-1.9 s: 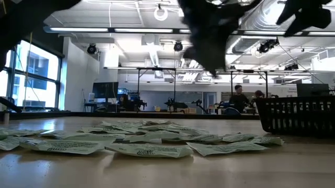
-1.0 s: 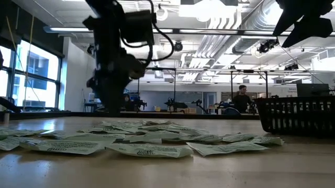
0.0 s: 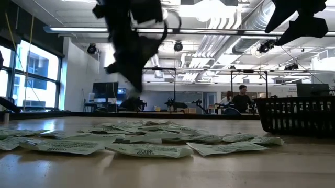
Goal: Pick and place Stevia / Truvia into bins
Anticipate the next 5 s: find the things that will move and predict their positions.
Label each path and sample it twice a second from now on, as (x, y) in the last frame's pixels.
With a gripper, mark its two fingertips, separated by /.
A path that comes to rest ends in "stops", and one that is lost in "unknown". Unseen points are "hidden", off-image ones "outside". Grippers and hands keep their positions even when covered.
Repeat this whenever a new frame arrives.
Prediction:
pale green sweetener packet: (131, 123) (131, 123) (131, 123) (131, 123) (131, 122) (132, 121) (154, 111) (257, 71) hidden hidden hidden
robot's left gripper: (141, 94)/(142, 93) (251, 48)/(252, 47) (291, 89)/(298, 85) (193, 66)/(201, 63) (134, 99)/(142, 100) (125, 125)/(133, 126) (139, 119)/(140, 119) (260, 64)/(261, 63) (278, 92)/(287, 89) (196, 81)/(203, 81) (160, 104)/(161, 104)
robot's right gripper: (267, 33)/(276, 46) (261, 11)/(268, 27) (266, 12)/(272, 28) (269, 19)/(275, 33) (269, 29)/(277, 41) (266, 32)/(275, 43) (262, 29)/(272, 41) (260, 10)/(267, 27) (264, 11)/(270, 28) (266, 17)/(273, 32) (267, 20)/(275, 35)

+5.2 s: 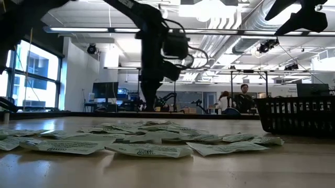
pale green sweetener packet: (151, 122) (153, 121) (201, 70) (246, 40) (275, 89) hidden hidden hidden hidden hidden hidden
pale green sweetener packet: (164, 123) (164, 123) (164, 123) (164, 123) (164, 123) (164, 123) (164, 123) (164, 123) (164, 123) (168, 121) (202, 108)
robot's left gripper: (150, 110)/(151, 111) (149, 123)/(150, 125) (161, 114)/(161, 114) (259, 37)/(259, 36) (271, 98)/(275, 96) (275, 95)/(281, 91) (235, 66)/(246, 57) (181, 106)/(186, 106) (165, 114)/(172, 115) (158, 130)/(163, 131) (206, 89)/(207, 88)
robot's right gripper: (266, 21)/(274, 36) (263, 28)/(273, 40) (260, 25)/(269, 38) (260, 15)/(267, 30) (265, 13)/(271, 29) (265, 13)/(271, 29) (269, 16)/(275, 32) (275, 25)/(281, 39) (273, 28)/(281, 41) (271, 29)/(279, 42) (276, 21)/(282, 36)

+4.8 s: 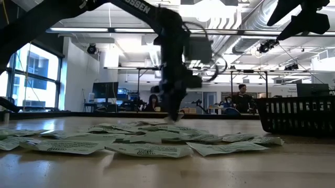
black plastic basket: (300, 116) (300, 116) (300, 116) (298, 114) (297, 116) (297, 116) (297, 116) (293, 116) (274, 115) (255, 115) (243, 115)
pale green sweetener packet: (173, 119) (245, 92) (283, 88) hidden hidden hidden hidden hidden hidden hidden hidden
robot's left gripper: (174, 119)/(175, 119) (268, 45)/(269, 44) (283, 98)/(286, 96) (283, 110)/(290, 108) (275, 68)/(284, 61) (246, 38)/(252, 31) (239, 40)/(245, 34) (247, 38)/(252, 31) (249, 72)/(254, 65) (192, 76)/(196, 70) (170, 74)/(173, 69)
robot's right gripper: (269, 26)/(277, 40) (282, 20)/(287, 36) (285, 22)/(290, 38) (287, 24)/(292, 40) (291, 29)/(296, 43) (329, 55)/(329, 71) outside outside (331, 117)/(329, 117) (310, 101)/(309, 106) (278, 67)/(280, 79)

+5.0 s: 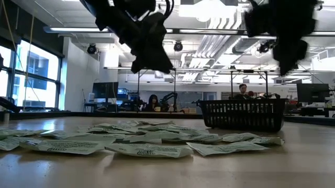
pale green sweetener packet: (146, 123) (146, 123) (146, 123) (146, 123) (146, 123) (146, 123) (146, 123) (146, 123) (146, 123) (148, 122) (186, 82)
robot's left gripper: (170, 74)/(173, 69) (171, 56)/(173, 49) (167, 53)/(170, 46) (167, 53)/(170, 47) (167, 54)/(170, 48) (167, 54)/(170, 49) (166, 55)/(169, 49) (146, 90)/(151, 87) (144, 117)/(154, 115) (144, 126)/(149, 127) (176, 92)/(176, 92)
robot's right gripper: (278, 67)/(280, 79) (244, 96)/(248, 101) (234, 119)/(239, 119) (229, 89)/(232, 90) (239, 121)/(239, 118) (236, 100)/(237, 99) (247, 103)/(247, 102) (239, 43)/(246, 48) (243, 43)/(250, 48) (248, 46)/(255, 49) (257, 33)/(264, 38)

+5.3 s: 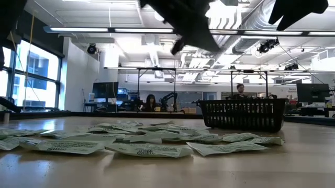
pale green sweetener packet: (215, 52) (260, 84) hidden hidden hidden hidden hidden hidden hidden hidden hidden
pale green sweetener packet: (162, 124) (162, 124) (162, 124) (162, 124) (168, 121) (192, 107) (217, 94) hidden hidden hidden hidden
pale green sweetener packet: (266, 141) (266, 141) (266, 141) (266, 141) (266, 141) (266, 141) (266, 141) (266, 141) (266, 141) (269, 141) (274, 141)
robot's left gripper: (220, 53)/(220, 53) (266, 85)/(267, 85) (262, 96)/(276, 89) (172, 89)/(170, 89) (170, 125)/(165, 126) (159, 121)/(159, 121) (230, 61)/(230, 60) (227, 86)/(235, 79) (161, 57)/(166, 49) (87, 77)/(89, 64) (62, 74)/(58, 62)
robot's right gripper: (270, 24)/(277, 31) (278, 20)/(283, 29) (279, 19)/(283, 28) (279, 22)/(284, 29) (281, 22)/(286, 30) (283, 25)/(287, 32) (288, 28)/(292, 33) (296, 27)/(296, 35) (326, 52)/(296, 65) (313, 120)/(273, 121) (275, 150)/(262, 148)

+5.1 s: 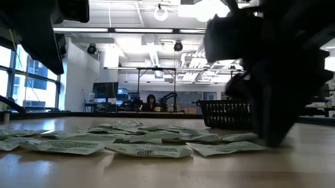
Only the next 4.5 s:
pale green sweetener packet: (275, 142) (265, 87) (259, 89) hidden hidden hidden hidden hidden hidden hidden
pale green sweetener packet: (16, 133) (16, 133) (16, 133) (15, 132) (9, 128) (6, 128) (7, 130) (7, 130) (6, 129) (3, 127)
robot's left gripper: (61, 74)/(57, 62) (70, 70)/(68, 59) (32, 83)/(33, 75) outside outside (79, 59)/(79, 59) (149, 71)/(148, 69) (56, 88)/(29, 78) (9, 133)/outside outside
robot's right gripper: (278, 147)/(272, 147) (255, 33)/(255, 33) (259, 105)/(259, 105) (234, 66)/(232, 73) (228, 42)/(230, 52) outside/(255, 14) outside/(274, 17) (266, 5)/(268, 19) (260, 10)/(266, 25) (256, 14)/(264, 27)

